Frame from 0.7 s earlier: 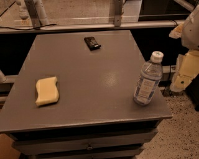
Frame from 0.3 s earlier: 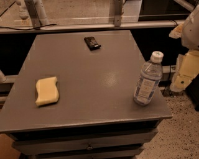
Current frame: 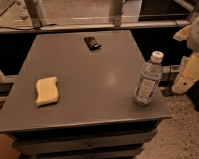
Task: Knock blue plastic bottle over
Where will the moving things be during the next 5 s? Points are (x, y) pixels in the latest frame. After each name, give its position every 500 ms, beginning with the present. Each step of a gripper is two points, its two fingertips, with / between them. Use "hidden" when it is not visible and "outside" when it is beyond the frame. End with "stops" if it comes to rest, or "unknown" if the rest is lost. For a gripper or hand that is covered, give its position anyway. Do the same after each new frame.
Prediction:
clear plastic bottle with blue label: (148, 79) (148, 79) (148, 79) (148, 79) (148, 79) (148, 79) (148, 79) (149, 79) (131, 81) (106, 80) (96, 87)
robot gripper with yellow fingers: (174, 90)/(174, 37) (178, 95)/(182, 46) (173, 98)/(180, 54) (167, 99)/(176, 58) (167, 98)/(175, 57) (163, 100)/(174, 60) (154, 99)/(168, 61) (138, 91)/(156, 57) (120, 79)/(143, 49) (104, 66)/(132, 41) (106, 66)/(134, 43)

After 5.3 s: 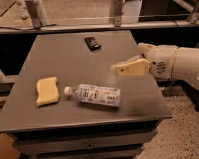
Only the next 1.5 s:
clear plastic bottle with blue label: (94, 95) (94, 93) (95, 91) (95, 89)
robot gripper with yellow fingers: (112, 70)/(139, 46) (128, 76)/(151, 51) (145, 83)/(164, 56) (156, 88)/(172, 59)

